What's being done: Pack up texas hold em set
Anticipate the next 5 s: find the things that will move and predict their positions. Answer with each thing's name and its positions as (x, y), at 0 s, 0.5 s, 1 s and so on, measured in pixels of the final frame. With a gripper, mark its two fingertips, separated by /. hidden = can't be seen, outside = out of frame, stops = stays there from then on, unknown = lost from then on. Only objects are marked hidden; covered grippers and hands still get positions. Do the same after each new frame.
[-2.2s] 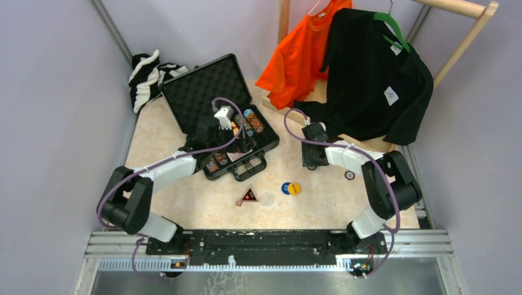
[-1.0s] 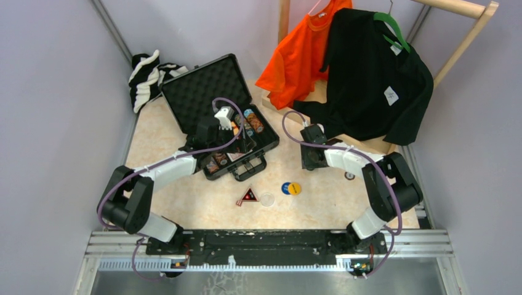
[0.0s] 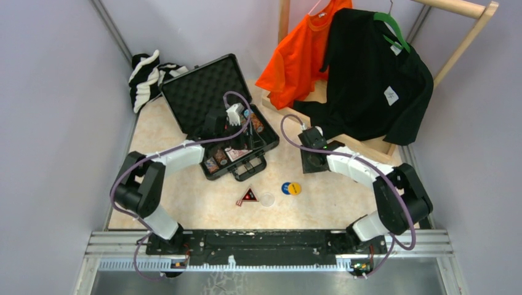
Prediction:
robot's right gripper: (307, 170)/(315, 169) (326, 159)/(343, 164) (355, 174)/(363, 182) (360, 172)/(364, 178) (348, 167)/(349, 168) (326, 165)/(328, 166) (351, 170)/(354, 175) (351, 167)/(354, 171) (351, 167)/(354, 171) (355, 168)/(358, 172) (363, 170)/(366, 175)

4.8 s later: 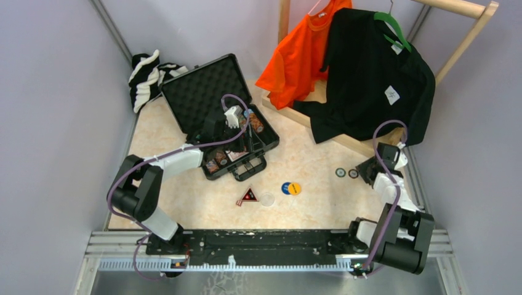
green poker chip: (340, 172) (340, 172) (338, 173) (339, 180) (341, 186) stops
dark brown poker chip: (353, 174) (353, 174) (348, 176) hidden hidden (348, 176) (348, 176) (348, 176) (344, 175) (328, 171) (303, 162)
robot's left gripper: (250, 145)/(265, 145) (250, 145)/(265, 145) (250, 145)/(265, 146) (250, 145)/(265, 145) (250, 145)/(265, 145) (251, 146)/(265, 146) (251, 146)/(266, 146) (251, 146)/(266, 146) (252, 147)/(266, 147) (257, 150)/(270, 149) (267, 156)/(277, 154)
robot's right gripper: (359, 169)/(361, 173) (360, 169)/(363, 174) (347, 166)/(350, 170) (334, 166)/(336, 170) (334, 169)/(344, 177) (345, 173)/(358, 180) (345, 173)/(355, 179) (346, 174)/(354, 178) (344, 172)/(352, 176) (326, 168)/(334, 171) (301, 159)/(309, 160)

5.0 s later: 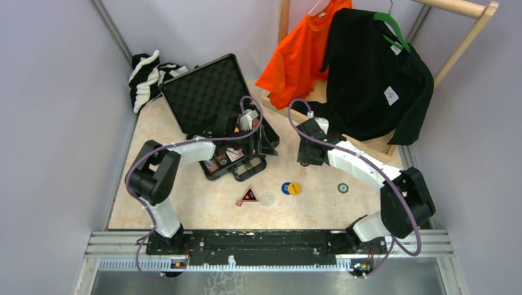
dark brown poker chip: (304, 162) (293, 160) hidden hidden hidden hidden hidden hidden hidden hidden hidden
robot's left gripper: (266, 155)/(277, 153) (274, 164)/(280, 158) (275, 162)/(280, 155) (275, 162)/(278, 154) (274, 160)/(276, 152) (273, 156)/(275, 147) (279, 162)/(282, 154) (281, 163)/(283, 157) (282, 166)/(284, 159) (280, 157)/(286, 152) (274, 158)/(282, 155)
robot's right gripper: (302, 160)/(310, 161) (285, 160)/(294, 160) (282, 162)/(290, 162) (280, 162)/(289, 162) (279, 161)/(288, 161) (277, 163)/(286, 162) (277, 165)/(286, 164) (277, 165)/(286, 164) (278, 164)/(285, 163) (326, 153)/(343, 159) (347, 161)/(364, 172)

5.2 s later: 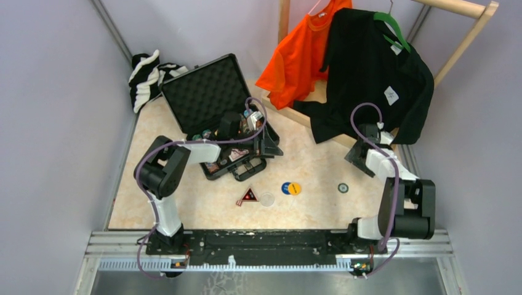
robot's left gripper: (275, 156)/(283, 154) (276, 156)/(283, 154) (277, 158)/(283, 155) (277, 158)/(284, 155) (277, 158)/(283, 155) (277, 157)/(284, 153) (275, 155)/(284, 152) (275, 149)/(285, 149) (285, 159)/(295, 161) (288, 171)/(297, 175) (288, 172)/(298, 176)
robot's right gripper: (353, 162)/(367, 172) (355, 159)/(368, 168) (358, 158)/(367, 164) (359, 158)/(366, 163) (345, 162)/(353, 165) (325, 159)/(333, 161) (344, 156)/(359, 165) (367, 168)/(380, 187) (407, 195)/(407, 217) (417, 201)/(413, 223) (415, 200)/(411, 219)

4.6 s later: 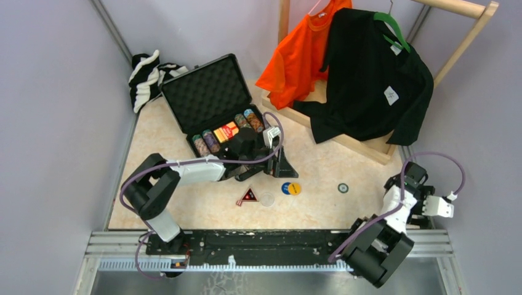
robot's right gripper: (414, 202)/(411, 223) (414, 201)/(410, 219) (415, 196)/(413, 214) (411, 194)/(412, 210) (401, 187)/(405, 201) (402, 188)/(402, 189) (411, 194)/(411, 194) (413, 199)/(413, 199) (416, 197)/(416, 198) (414, 196)/(414, 196) (408, 192)/(408, 192)

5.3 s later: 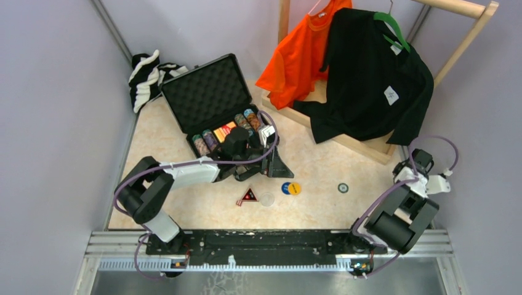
robot's right gripper: (402, 194)/(403, 195) (400, 186)/(403, 203) (403, 190)/(405, 207) (401, 190)/(404, 206) (398, 192)/(401, 204) (398, 194)/(400, 204) (388, 188)/(391, 198) (405, 188)/(405, 189) (404, 201)/(404, 201) (407, 200)/(407, 201) (404, 194)/(404, 194)

